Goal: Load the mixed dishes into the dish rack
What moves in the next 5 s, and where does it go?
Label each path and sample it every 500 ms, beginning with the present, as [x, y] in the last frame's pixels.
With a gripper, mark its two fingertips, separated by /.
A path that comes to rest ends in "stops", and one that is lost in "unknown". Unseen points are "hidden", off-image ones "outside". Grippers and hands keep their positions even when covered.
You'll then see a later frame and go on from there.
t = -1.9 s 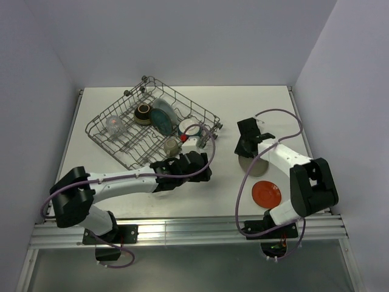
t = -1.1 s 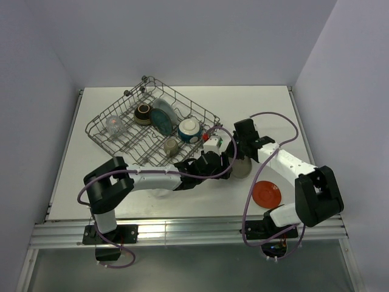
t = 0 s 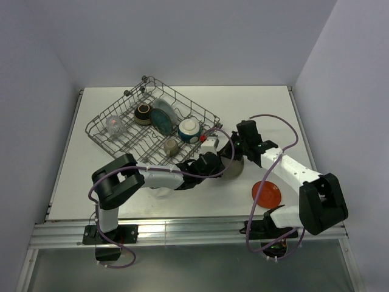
beige plate: [229, 164] [228, 161] [223, 162] [214, 166] [207, 162] [201, 165] [184, 151] [167, 135] [153, 125] [150, 126] hidden
robot's left gripper: [220, 166]/[224, 167] [219, 164]/[219, 164] [213, 166]/[214, 166] [202, 170]/[203, 170] [195, 167]/[195, 167] [187, 170]/[191, 170] [150, 153]/[169, 143] [119, 168]/[135, 154] [112, 169]/[127, 154] stops
robot's right gripper: [219, 154]/[219, 154] [218, 152]/[219, 152] [215, 150]/[227, 156] [220, 154]/[234, 157] [217, 160]/[228, 159] [212, 164]/[213, 163] [200, 143]/[202, 142] [176, 123]/[178, 122] [159, 122]/[161, 121] [157, 124]/[159, 122] [151, 130]/[153, 129]

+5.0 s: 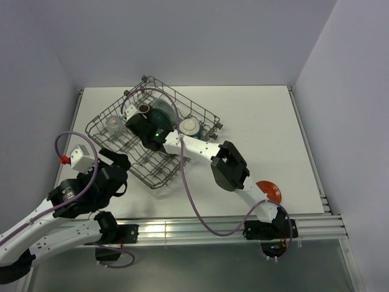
red-orange saucer: [266, 194] [266, 194] [266, 194] [266, 194] [266, 194] [266, 194] [266, 194] [268, 195] [262, 195] [242, 178] [208, 153]
robot's left gripper: [111, 170]/[125, 155] [110, 171]/[124, 156] [112, 172]/[127, 157] [128, 168]/[144, 157] [179, 170]/[196, 168] [225, 185]/[240, 187] [247, 195]/[258, 194] [257, 197]/[263, 195] [255, 198]/[255, 198] [232, 184]/[232, 184] [194, 154]/[194, 154]
robot's right gripper: [151, 130]/[153, 129] [151, 131]/[153, 129] [149, 133]/[158, 125] [157, 119]/[173, 111] [250, 124]/[266, 130] [269, 127]/[284, 137] [273, 126]/[287, 136] [274, 127]/[288, 137] [271, 129]/[284, 138] [250, 137]/[263, 143] [234, 141]/[245, 143]

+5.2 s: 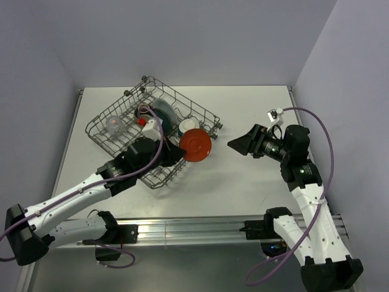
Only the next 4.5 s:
red-orange saucer: [195, 145] [191, 148] [188, 151] [169, 144] [152, 137] [151, 136] hidden hidden hidden [142, 140]
robot's left gripper: [185, 151]/[185, 151] [180, 154]/[180, 154] [179, 158]/[179, 158] [137, 152]/[156, 140] [109, 165]/[125, 149] [104, 164]/[120, 148] [104, 164]/[119, 148] [105, 164]/[121, 149] [105, 165]/[121, 149] [111, 167]/[126, 153]
robot's right gripper: [228, 143]/[237, 144] [207, 150]/[212, 150] [196, 146]/[197, 146] [180, 140]/[180, 140] [155, 134]/[155, 134] [149, 128]/[149, 128] [144, 130]/[144, 130] [143, 135]/[143, 135] [142, 142]/[154, 132] [155, 133]/[171, 124]

